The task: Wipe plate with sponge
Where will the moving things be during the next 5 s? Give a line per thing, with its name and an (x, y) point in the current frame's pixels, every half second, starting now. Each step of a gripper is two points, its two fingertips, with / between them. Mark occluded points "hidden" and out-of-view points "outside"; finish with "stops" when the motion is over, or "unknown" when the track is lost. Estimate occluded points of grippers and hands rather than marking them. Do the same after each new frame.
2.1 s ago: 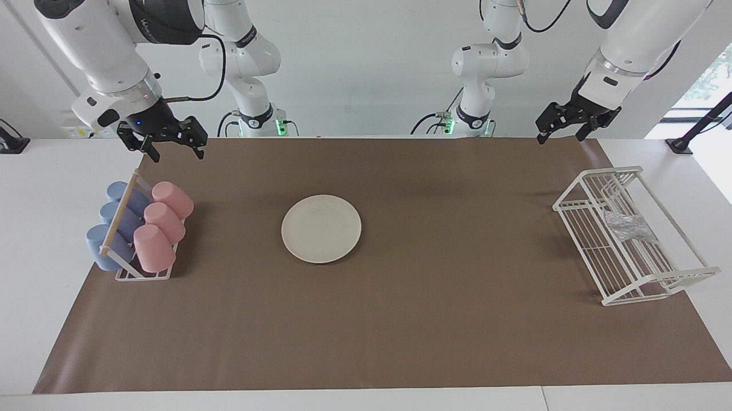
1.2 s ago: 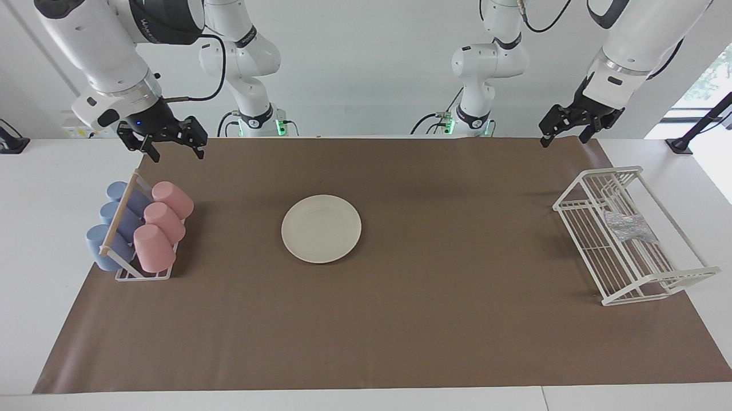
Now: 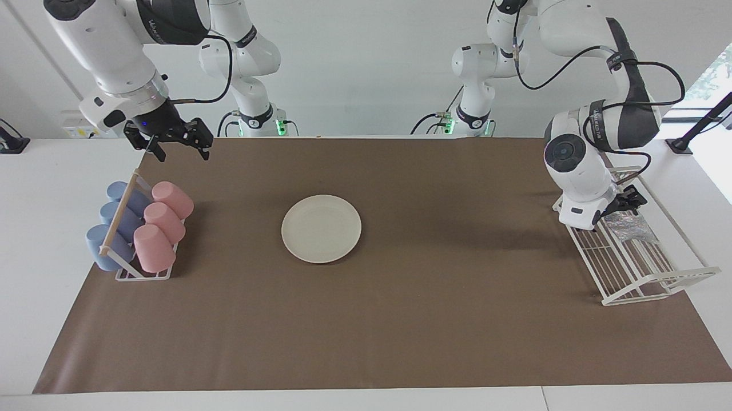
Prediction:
silver mesh sponge: (629, 226) (629, 226) (637, 228) (628, 219) (551, 195) (494, 172) (441, 159) (418, 158) (412, 157) stops
robot's left gripper: (596, 228)/(634, 212) (605, 230)/(634, 217) (621, 227)/(623, 226) (618, 213)/(620, 212) (550, 191)/(551, 190) (509, 166)/(509, 166) (454, 149)/(454, 150) (430, 148)/(431, 149) stops
robot's right gripper: (165, 159)/(206, 158) (167, 158)/(207, 159) (182, 148)/(221, 152) (215, 139)/(252, 148) (253, 131)/(284, 148) (284, 137)/(310, 157) (340, 136)/(361, 157) (373, 137)/(391, 159) (392, 131)/(404, 156) (401, 139)/(412, 162) (405, 149)/(412, 165)

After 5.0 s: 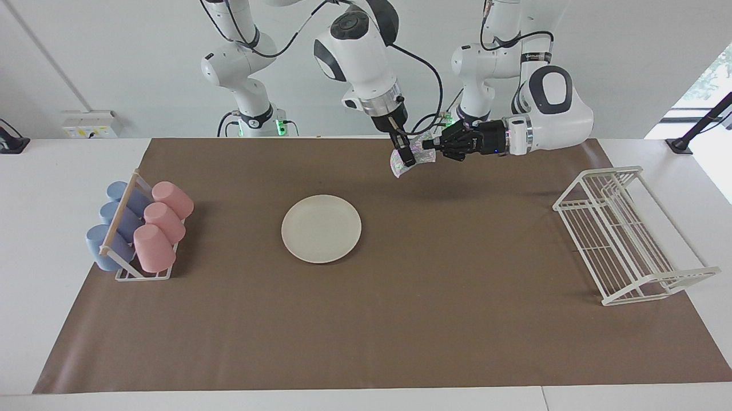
silver mesh sponge: (412, 156) (410, 156) (403, 156) (368, 185) (342, 211) (338, 212) (323, 220) (314, 227) (337, 219) (335, 220) (324, 226)
robot's left gripper: (425, 146)/(425, 147) (424, 144)/(424, 145) (426, 133)/(428, 145) (448, 140)/(458, 156) (474, 155)/(493, 163) (497, 166)/(525, 169) (517, 153)/(550, 154) (537, 155)/(574, 153) (539, 160)/(576, 158) stops
robot's right gripper: (405, 149)/(412, 165) (409, 157)/(410, 160) (395, 162)/(397, 164) (358, 203)/(360, 206) (335, 216)/(337, 219) (333, 217)/(334, 220) (315, 228)/(317, 230) (307, 231)/(309, 233) (329, 224)/(330, 226) (344, 220)/(345, 222) (319, 232)/(321, 234)

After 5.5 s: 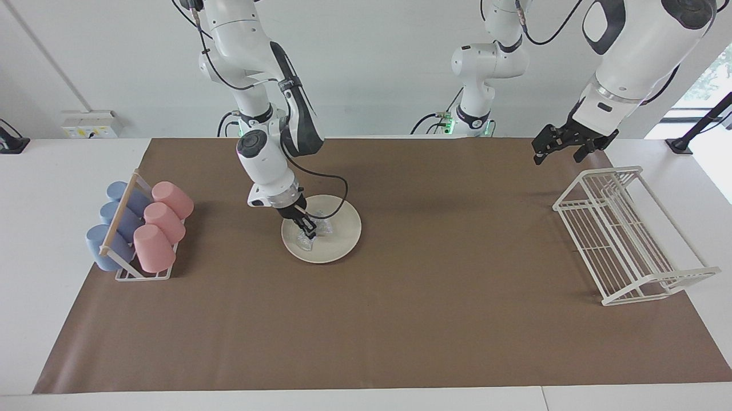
silver mesh sponge: (313, 232) (321, 227) (349, 213) (357, 196) (362, 153) (369, 154) (375, 163) (381, 166) stops
robot's left gripper: (539, 161)/(576, 159) (538, 161)/(575, 159) (538, 161)/(574, 159) (534, 161)/(570, 160) (515, 153)/(535, 161) (477, 135)/(481, 154) (419, 131)/(425, 155) (400, 143)/(410, 167) (395, 148)/(401, 164) (394, 155)/(394, 156) (394, 155)/(394, 156)
robot's right gripper: (309, 236)/(311, 238) (322, 231)/(323, 233) (346, 219)/(347, 222) (353, 202)/(355, 204) (359, 157)/(361, 159) (364, 157)/(365, 160) (371, 169)/(372, 172) (378, 170)/(379, 173) (378, 170)/(379, 173) (378, 171)/(379, 173) (373, 167)/(377, 180)

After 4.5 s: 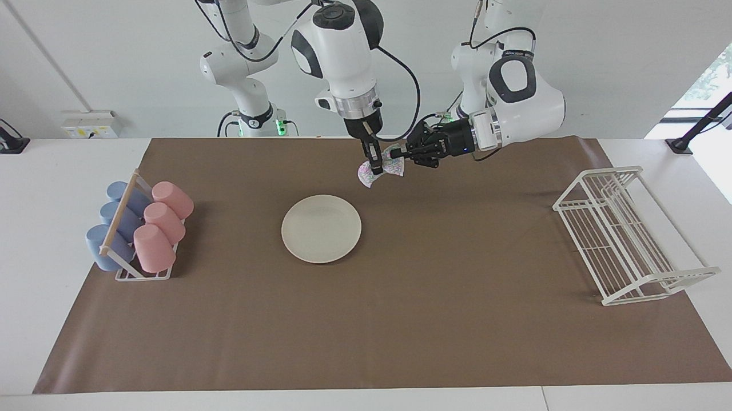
silver mesh sponge: (381, 166) (381, 167) (405, 177) (443, 182) (486, 183) (549, 181) (608, 194) (626, 207) (622, 218) stops
robot's left gripper: (394, 155)/(394, 156) (394, 155)/(394, 157) (414, 169)/(415, 169) (447, 177)/(449, 177) (485, 171)/(487, 171) (541, 172)/(543, 172) (591, 188)/(592, 187) (617, 206)/(618, 206) (605, 213)/(606, 212) (602, 218)/(604, 218) (593, 223)/(617, 212)
robot's right gripper: (378, 171)/(379, 173) (372, 167)/(376, 180) (315, 157)/(338, 176) (261, 158)/(291, 170) (225, 161)/(260, 165) (196, 160)/(236, 157) (181, 162)/(222, 158) (165, 166)/(207, 163) (155, 167)/(197, 165) (153, 168)/(195, 166) (163, 169)/(204, 165)

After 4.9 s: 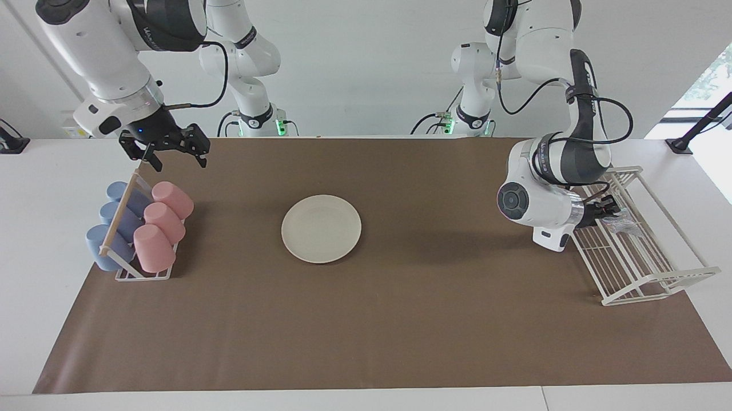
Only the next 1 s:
robot's left gripper: (597, 221)/(614, 214) (587, 224)/(623, 208) (580, 201)/(620, 185)

